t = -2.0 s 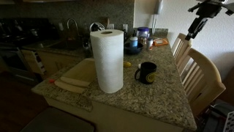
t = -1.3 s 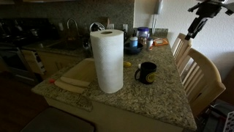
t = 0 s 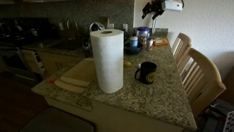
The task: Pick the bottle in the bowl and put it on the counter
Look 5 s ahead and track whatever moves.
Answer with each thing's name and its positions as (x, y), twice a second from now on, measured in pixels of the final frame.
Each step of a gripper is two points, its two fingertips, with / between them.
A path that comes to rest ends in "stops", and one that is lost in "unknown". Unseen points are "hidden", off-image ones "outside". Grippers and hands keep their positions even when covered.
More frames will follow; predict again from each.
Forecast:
gripper: (152, 19)/(143, 18) (153, 28)/(144, 28) (151, 34)/(142, 36) (146, 36)/(138, 37) (147, 34)/(138, 35) (144, 32)/(135, 33) (138, 36)/(130, 37) (140, 38)/(132, 40) (142, 42)/(133, 43) stops

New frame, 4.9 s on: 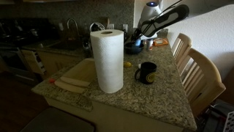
blue-labelled bottle with white cap: (137, 42) (136, 42) (136, 43) (138, 42) (139, 41) (141, 26) (148, 14) (158, 21) (167, 33) (156, 49) (156, 50)
gripper: (141, 42)/(133, 43) (139, 42)/(133, 43) (141, 40)/(132, 42) (140, 41)/(133, 42) (141, 41)/(135, 43) (140, 22)/(134, 22) (148, 12)/(141, 13) (167, 14)/(159, 16) (167, 33)/(161, 36) (156, 48)/(150, 51) (156, 49)/(151, 50)

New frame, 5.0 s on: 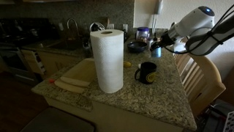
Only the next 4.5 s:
blue-labelled bottle with white cap: (156, 50) (160, 46) (159, 47) (158, 49) (158, 49) (165, 49) (168, 51) stops
gripper: (156, 49)/(151, 50) (161, 43)/(155, 45) (160, 43)/(154, 45) (160, 40)/(152, 43) (156, 41)/(147, 44) (172, 40)/(163, 44) (180, 28)/(171, 34) (190, 9)/(182, 15) stops

